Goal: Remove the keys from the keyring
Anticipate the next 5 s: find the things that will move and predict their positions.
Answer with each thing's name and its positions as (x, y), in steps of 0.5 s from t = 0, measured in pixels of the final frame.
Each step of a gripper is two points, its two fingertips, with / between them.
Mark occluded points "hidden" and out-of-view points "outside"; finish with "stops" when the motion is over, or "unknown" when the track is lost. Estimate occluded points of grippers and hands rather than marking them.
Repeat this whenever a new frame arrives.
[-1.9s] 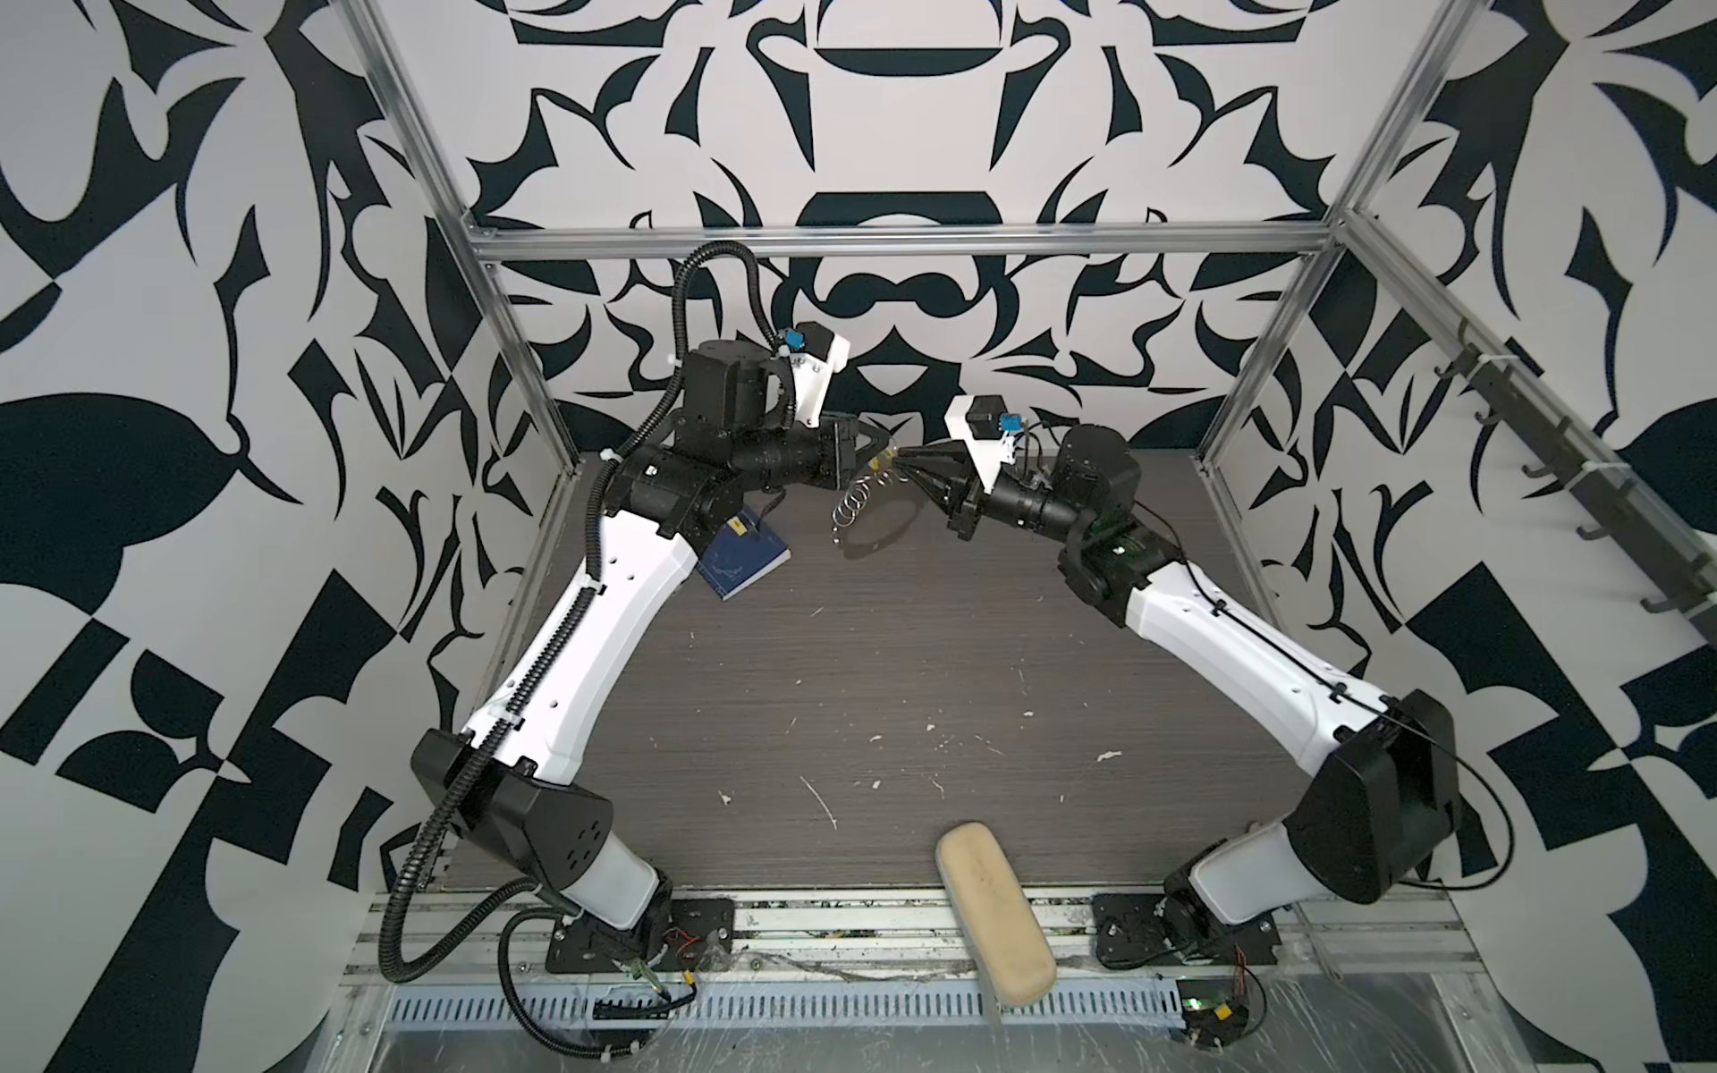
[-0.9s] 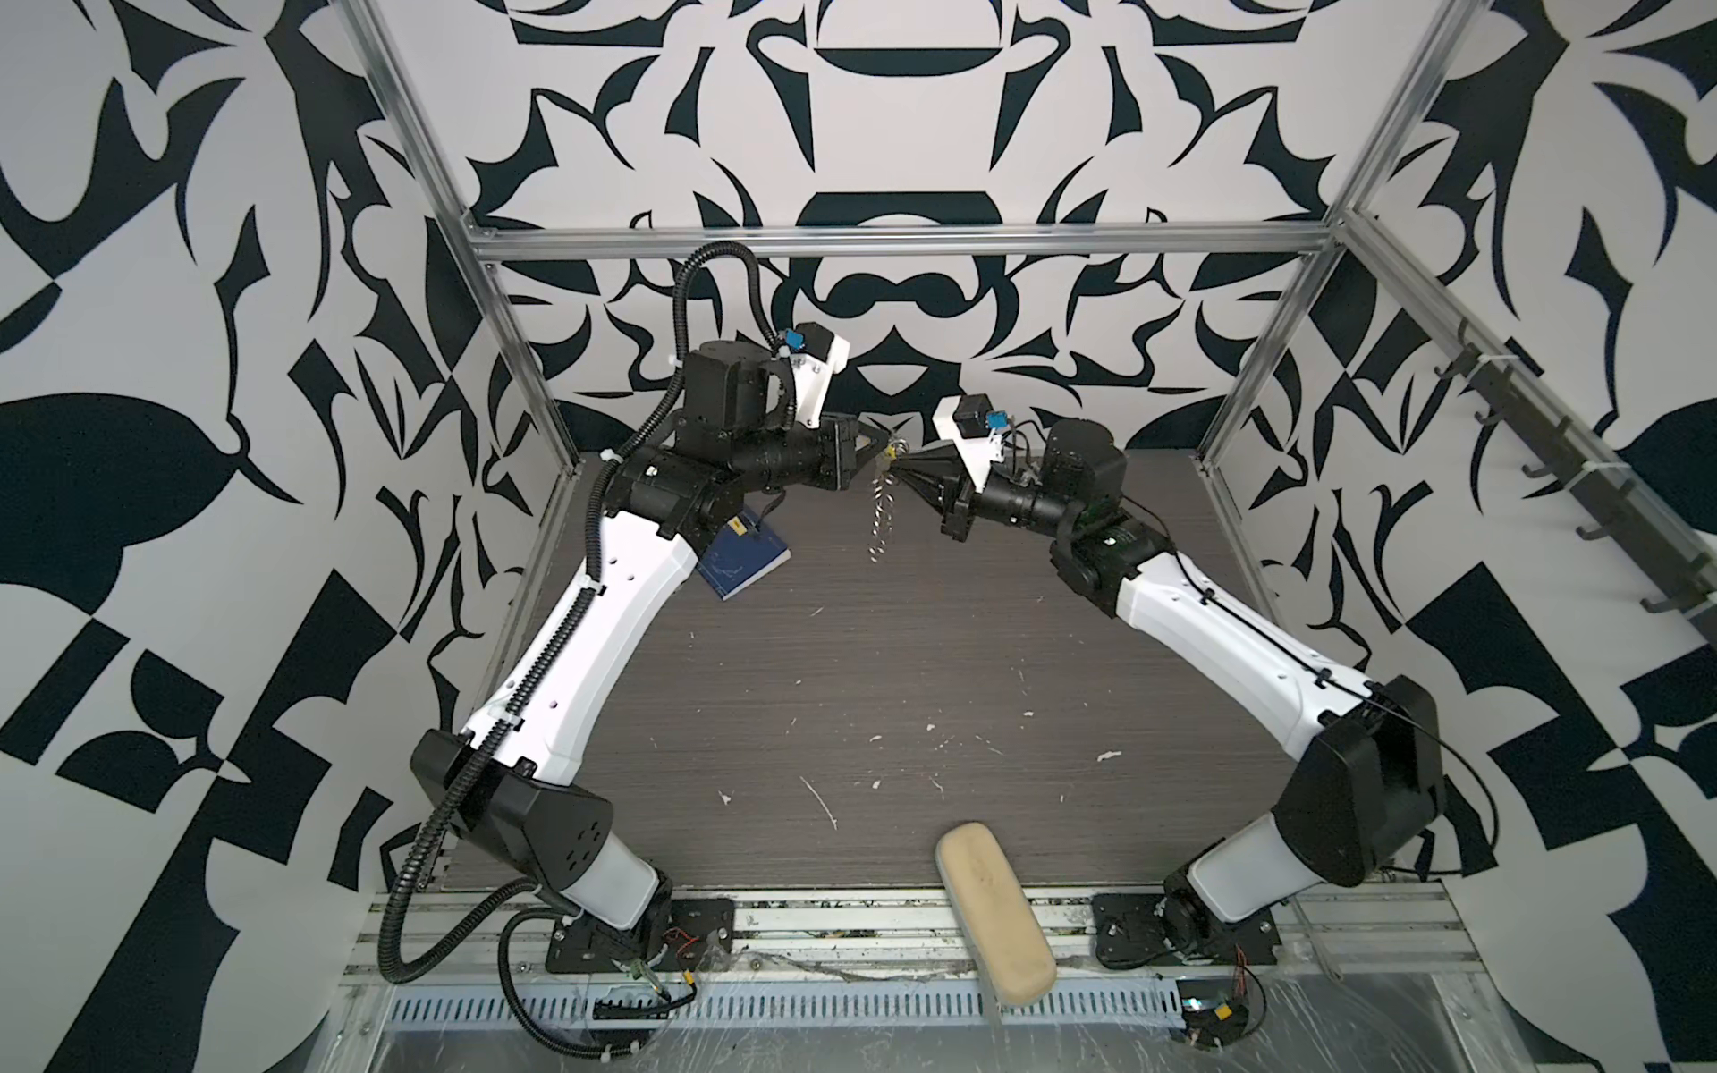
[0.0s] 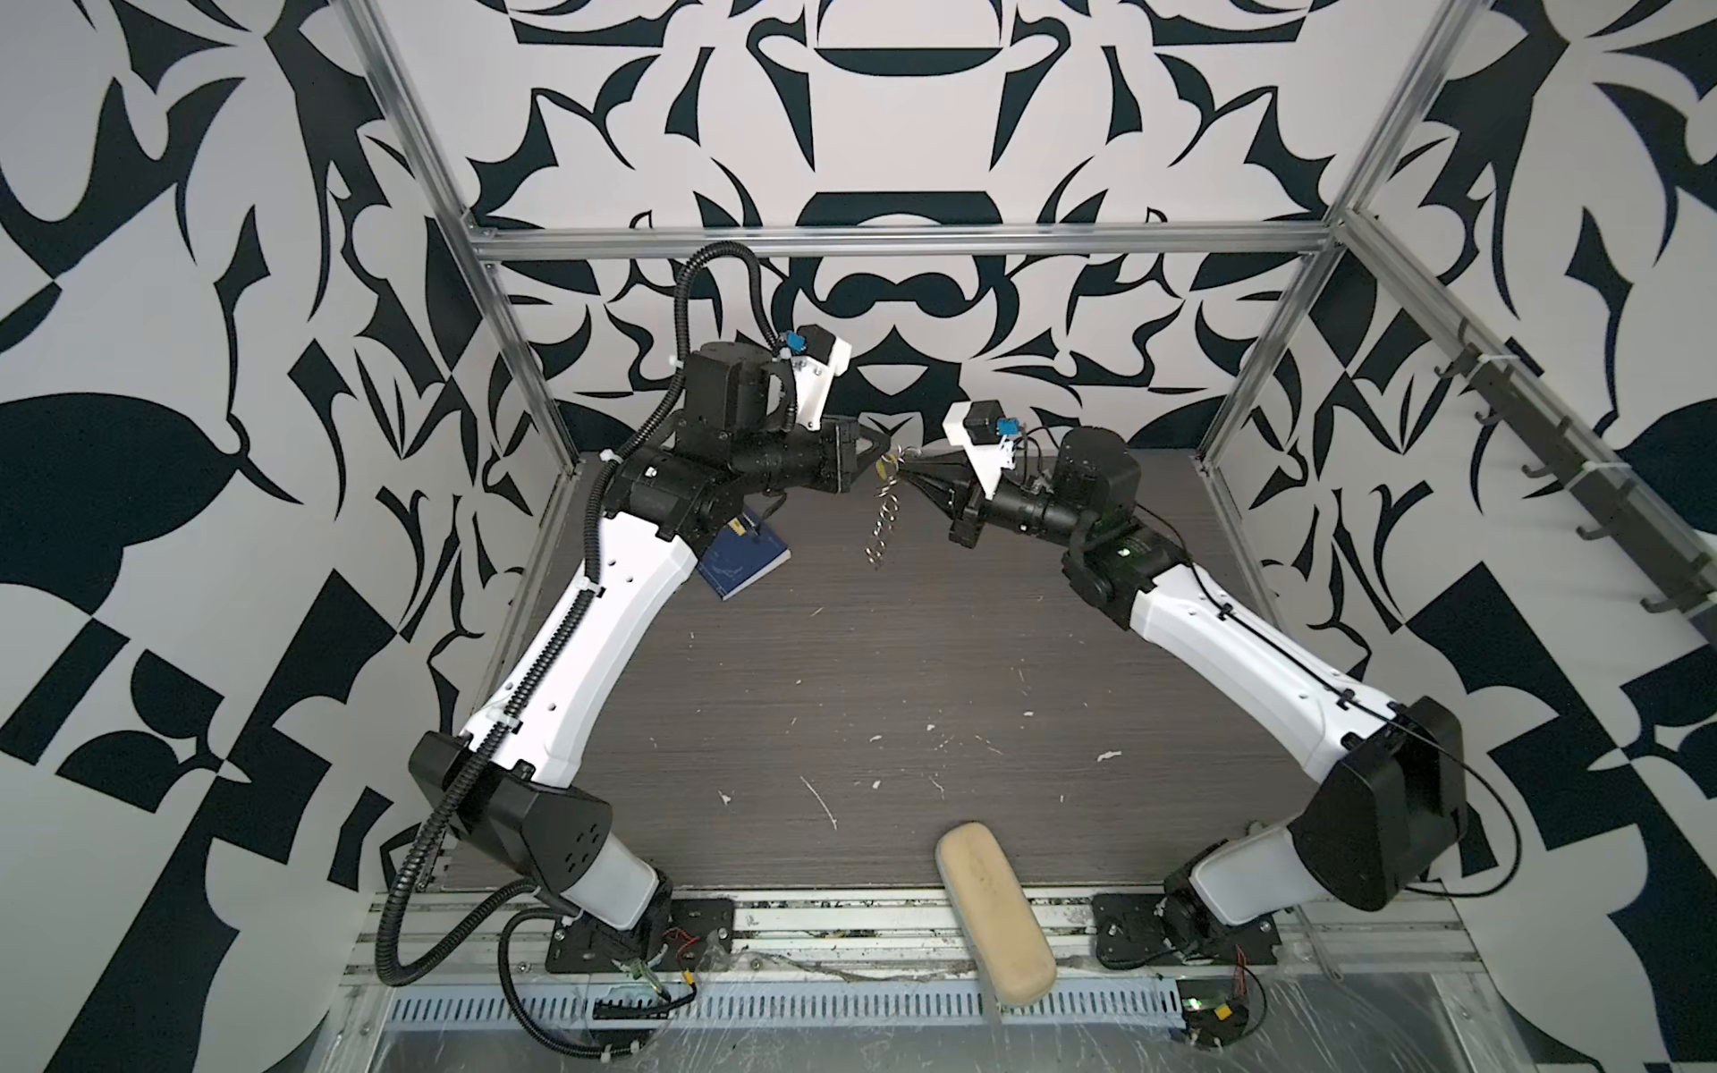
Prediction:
large metal keyring with small rings: (885, 496) (895, 476) (895, 455) (915, 472) (949, 524) (974, 563) (974, 569) (996, 591) (1046, 641) (1044, 667) (1041, 666)
small yellow key: (888, 464) (878, 457) (868, 461) (834, 512) (796, 597) (765, 665) (775, 660) stops
left gripper: (893, 437)/(891, 445) (875, 437)/(872, 445) (858, 445)/(856, 453) (837, 494)/(834, 502) (797, 580)/(792, 588) (770, 649)/(762, 655) (781, 641)/(773, 646) (803, 552)/(802, 577) (818, 538)/(818, 570) (827, 535)/(827, 567) (812, 538)/(809, 569)
right gripper: (901, 459)/(899, 469) (915, 429)/(910, 439) (922, 408)/(916, 417) (928, 413)/(923, 421) (972, 480)/(967, 488) (1006, 526)/(1001, 534) (1006, 536)/(1001, 545) (1019, 552)/(1014, 560) (1059, 602)/(1053, 611) (1053, 638)/(1047, 648) (1060, 611)/(1058, 630)

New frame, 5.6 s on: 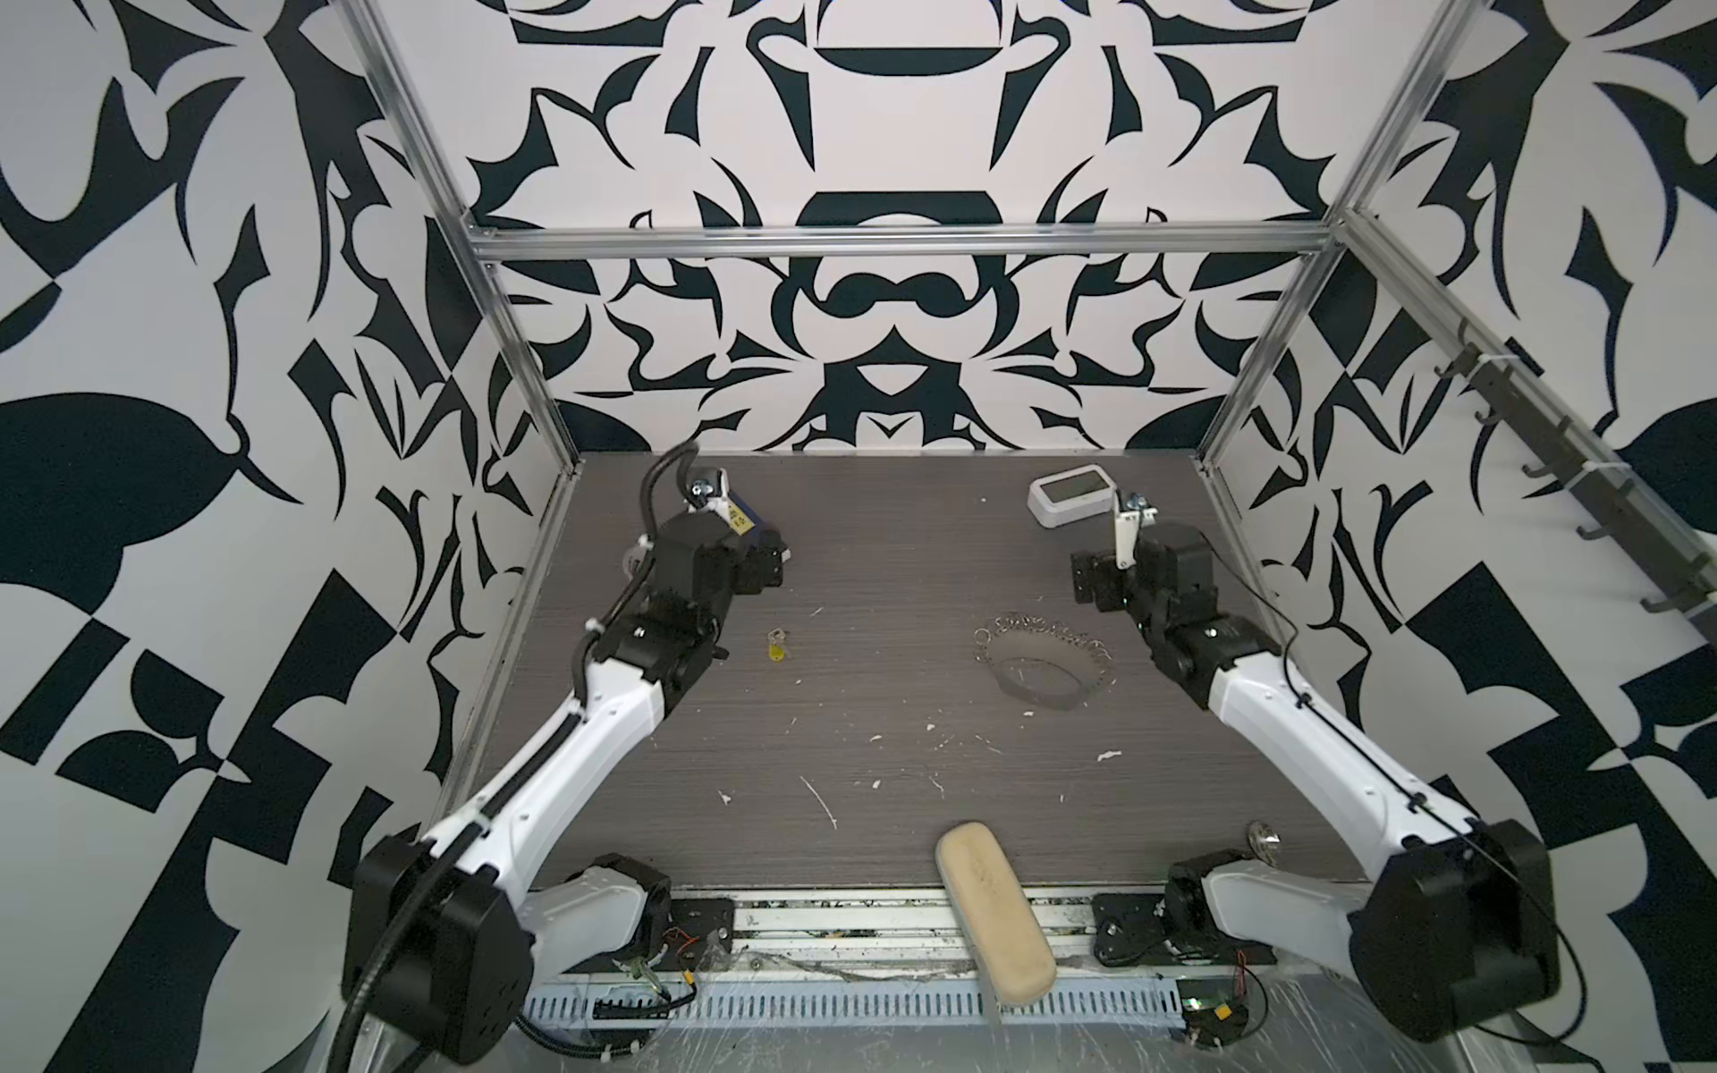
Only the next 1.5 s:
left gripper: (786, 545)/(778, 574) (677, 585)/(728, 587) (615, 598)/(694, 590) (622, 571)/(684, 577)
right gripper: (1076, 561)/(1078, 593) (1074, 606)/(1132, 618) (1074, 631)/(1165, 632) (1076, 625)/(1167, 628)

